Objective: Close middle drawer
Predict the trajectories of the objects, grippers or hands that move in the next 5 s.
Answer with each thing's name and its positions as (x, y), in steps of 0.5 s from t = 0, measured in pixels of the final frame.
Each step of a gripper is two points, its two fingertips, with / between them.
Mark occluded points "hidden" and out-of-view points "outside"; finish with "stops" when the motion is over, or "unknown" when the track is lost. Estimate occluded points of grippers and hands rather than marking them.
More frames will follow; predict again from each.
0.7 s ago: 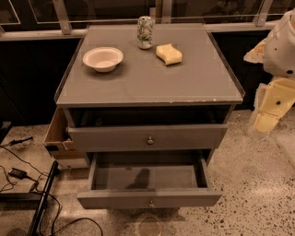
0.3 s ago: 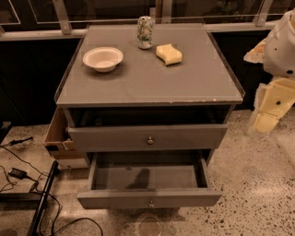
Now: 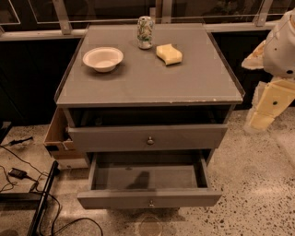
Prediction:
robot gripper with yellow fingers: (242, 65)/(250, 130) (233, 112)/(237, 132) (225, 146)/(228, 151) (218, 174)/(220, 178) (207, 193)/(208, 197) (194, 208)/(195, 211) (186, 220)/(186, 224) (181, 228)/(181, 231) (178, 228)/(179, 231) (175, 224)/(175, 227) (173, 220)/(173, 223)

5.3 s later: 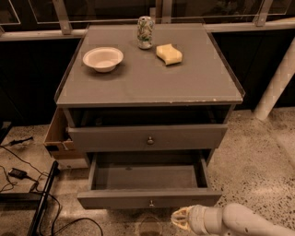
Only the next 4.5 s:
gray drawer with metal knob: (149, 181) (149, 181) (149, 178) (149, 174) (149, 169) (149, 165) (149, 161) stops
robot gripper with yellow fingers: (171, 217)/(171, 220) (169, 207)/(169, 211) (167, 201)/(167, 204) (166, 194)/(166, 197) (165, 186)/(165, 189) (162, 179)/(162, 182) (160, 174)/(160, 177) (160, 174)/(160, 177) (159, 174)/(159, 177) (162, 182)/(162, 185)

